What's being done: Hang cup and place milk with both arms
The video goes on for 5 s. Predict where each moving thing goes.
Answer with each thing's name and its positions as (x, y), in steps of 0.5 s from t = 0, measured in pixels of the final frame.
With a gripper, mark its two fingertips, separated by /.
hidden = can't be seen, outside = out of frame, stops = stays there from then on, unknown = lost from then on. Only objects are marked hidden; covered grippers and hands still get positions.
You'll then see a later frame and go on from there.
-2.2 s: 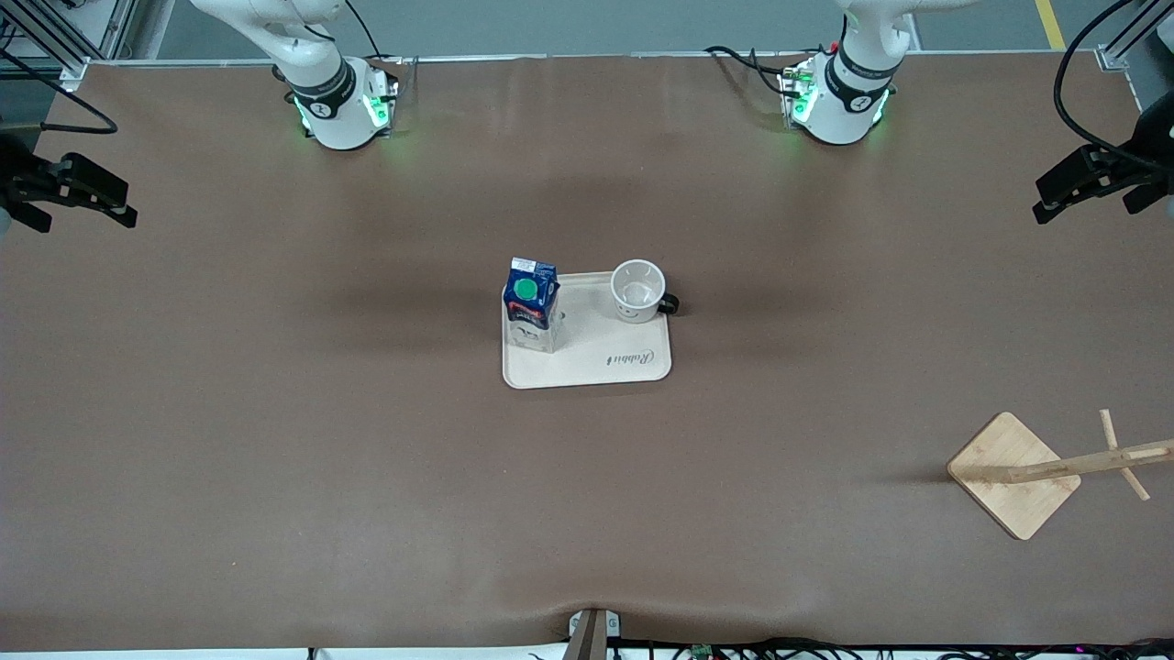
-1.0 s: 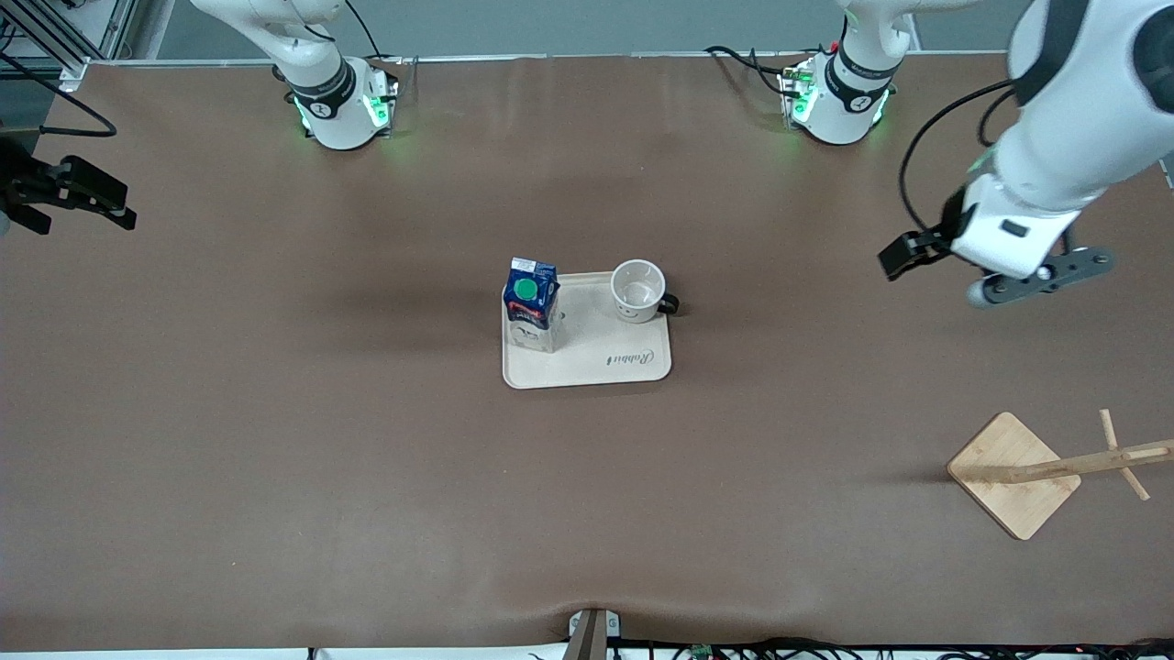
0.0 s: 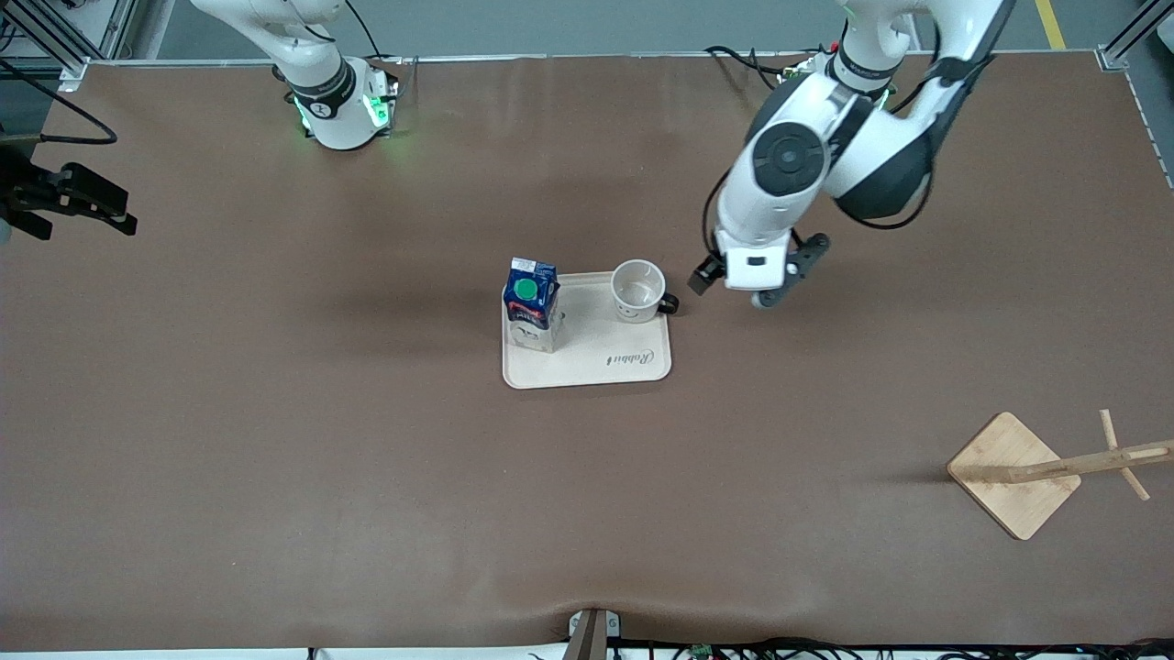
white smiley mug: (640, 292) (640, 292) (640, 292) (640, 292) (640, 292) (636, 298) (637, 314) (675, 348) (763, 383) (858, 400) (971, 392)
robot's left gripper: (705, 282)/(743, 243) (661, 279)/(692, 239) (645, 275)/(669, 234) (643, 291)/(663, 251) (638, 287)/(654, 250) (641, 278)/(645, 267) (638, 290)/(640, 287) (675, 320)/(677, 317) (789, 363)/(792, 361) (880, 384)/(884, 382) (1017, 385)/(1023, 384)
robot's right gripper: (54, 234)/(133, 230) (56, 236)/(134, 231) (57, 237)/(135, 232) (58, 238)/(135, 233) (59, 239)/(137, 235) (61, 241)/(138, 236) (71, 248)/(147, 244) (99, 270)/(169, 265) (158, 273)/(220, 268) (240, 295)/(298, 288) (345, 290)/(403, 293)

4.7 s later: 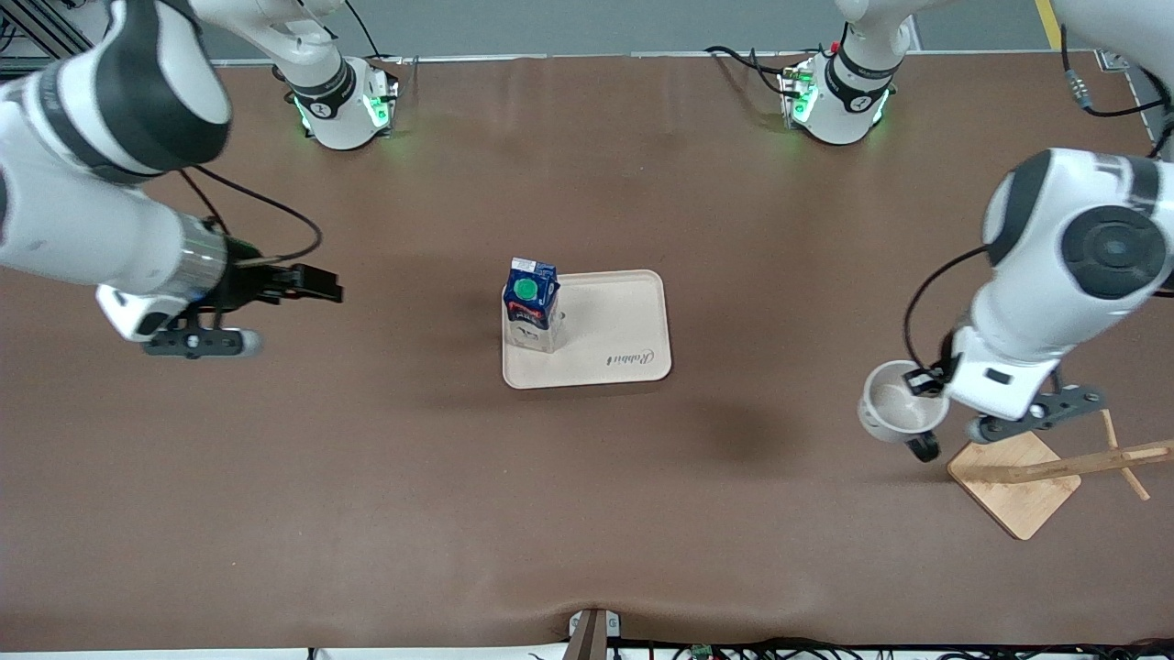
white smiley mug: (903, 403) (1016, 385) (1073, 374) (1107, 397) (1104, 409) (1099, 416) (1095, 420) (1093, 419) (1090, 416) (1093, 417) (1097, 437)
blue and white milk carton: (532, 304) (532, 304) (532, 304) (532, 304) (532, 304) (532, 304) (535, 308) (483, 303) (388, 304) (305, 301) (274, 297)
robot's left gripper: (934, 389)/(939, 388) (1055, 378)/(1061, 377) (1109, 363)/(1115, 362) (1149, 382)/(1154, 381) (1138, 393)/(1142, 392) (1132, 401)/(1137, 400) (1128, 405)/(1132, 404) (1119, 403)/(1123, 402) (1120, 401)/(1123, 400) (1120, 399)/(1126, 397) (1096, 407)/(1135, 394)
robot's right gripper: (284, 297)/(342, 295) (380, 288)/(438, 293) (474, 289)/(529, 298) (490, 285)/(544, 294) (498, 289)/(551, 299) (508, 288)/(548, 297) (516, 290)/(547, 301) (452, 286)/(481, 305) (344, 292)/(377, 306) (260, 288)/(294, 294) (225, 285)/(257, 288)

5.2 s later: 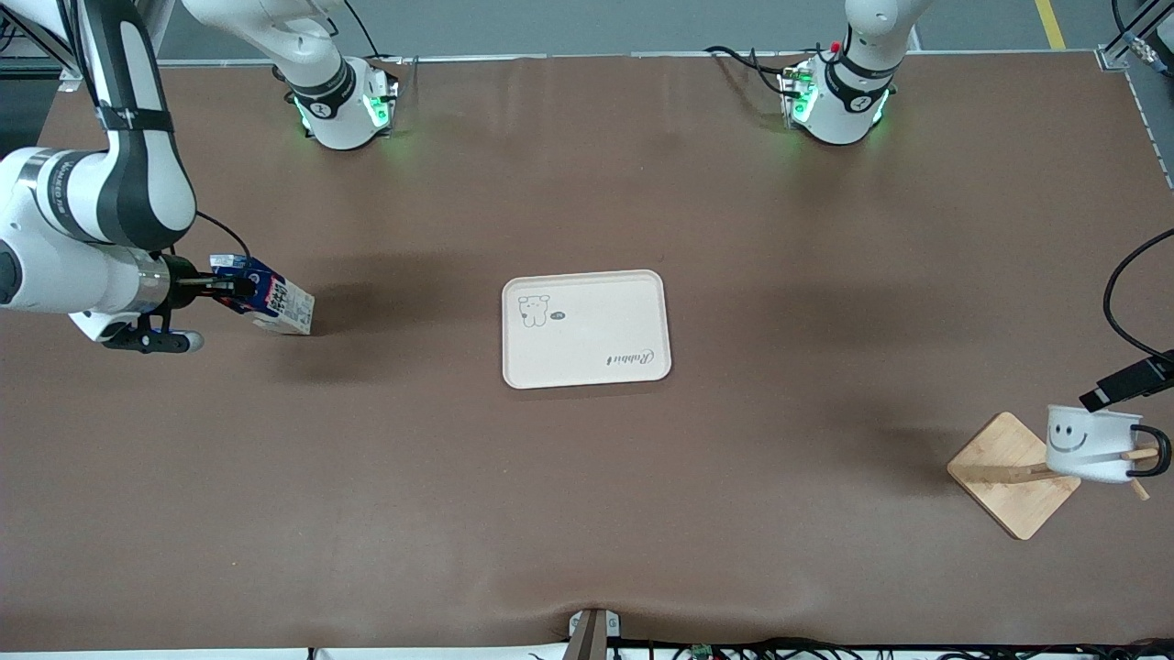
white smiley mug: (1099, 446) (1099, 463) (1102, 471) (1100, 459) (1097, 448) (1098, 456) stops
robot's left gripper: (1089, 403)/(1140, 388) (1082, 348)/(1149, 335) (1090, 314)/(1165, 301) (1087, 308)/(1163, 295) (1064, 294)/(1145, 286) (1068, 257)/(1150, 254) (1028, 250)/(1106, 245) (1025, 247)/(1104, 243) (1035, 239)/(1115, 233) stops
robot's right gripper: (219, 287)/(251, 288) (217, 287)/(247, 287) (208, 286)/(239, 286) (214, 286)/(244, 287) (214, 285)/(244, 286) (202, 283)/(251, 285) (200, 282)/(249, 285) (204, 281)/(253, 283) (210, 281)/(259, 281) (170, 283)/(224, 283) (69, 308)/(138, 307)

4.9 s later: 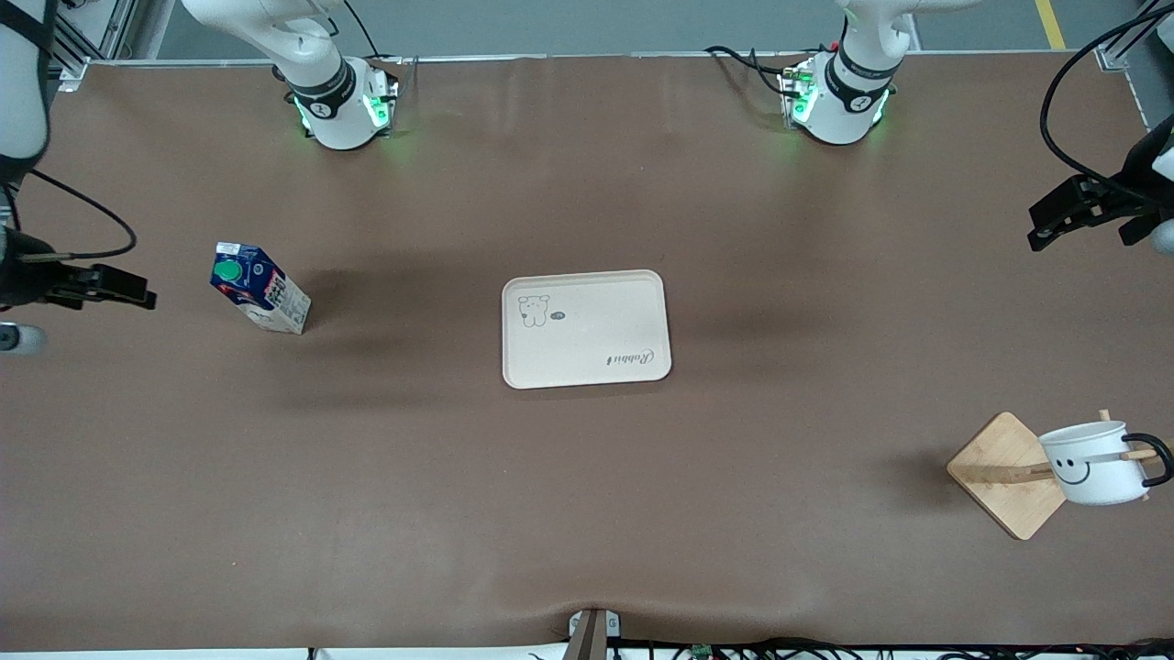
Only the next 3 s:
robot's right gripper: (87, 304)/(154, 303) (15, 323)/(99, 320) (6, 263)/(89, 255) (40, 202)/(116, 196) (23, 197)/(104, 192) (14, 200)/(96, 194) (9, 199)/(92, 195)

